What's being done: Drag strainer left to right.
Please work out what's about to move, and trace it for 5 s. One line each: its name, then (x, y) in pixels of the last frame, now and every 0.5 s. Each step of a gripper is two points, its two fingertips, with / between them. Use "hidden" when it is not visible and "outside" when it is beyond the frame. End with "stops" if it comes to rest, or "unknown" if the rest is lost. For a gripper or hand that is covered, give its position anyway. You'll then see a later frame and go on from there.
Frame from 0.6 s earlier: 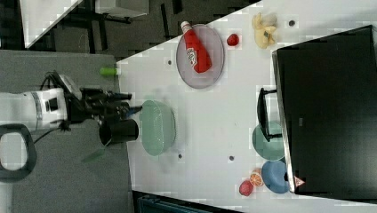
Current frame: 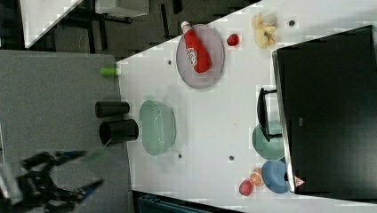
green oval strainer: (157, 127) (157, 127) (157, 127) (157, 127) (161, 130) (164, 130) (175, 128) (191, 127) (209, 123) (221, 122) (226, 123)
black robot gripper: (87, 152)/(104, 181) (107, 144)/(119, 170) (127, 136)/(135, 159) (146, 128)/(150, 148) (160, 123)/(165, 146) (168, 119)/(173, 143) (180, 116)/(184, 141) (199, 115)/(202, 141) (219, 109)/(221, 138) (233, 109)/(235, 138) (241, 113)/(243, 140)

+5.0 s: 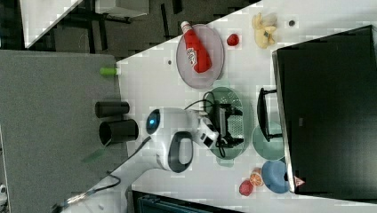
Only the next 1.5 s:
black robot gripper: (242, 113)/(243, 141) (193, 119)/(200, 147) (145, 125)/(156, 153) (102, 131)/(117, 158)

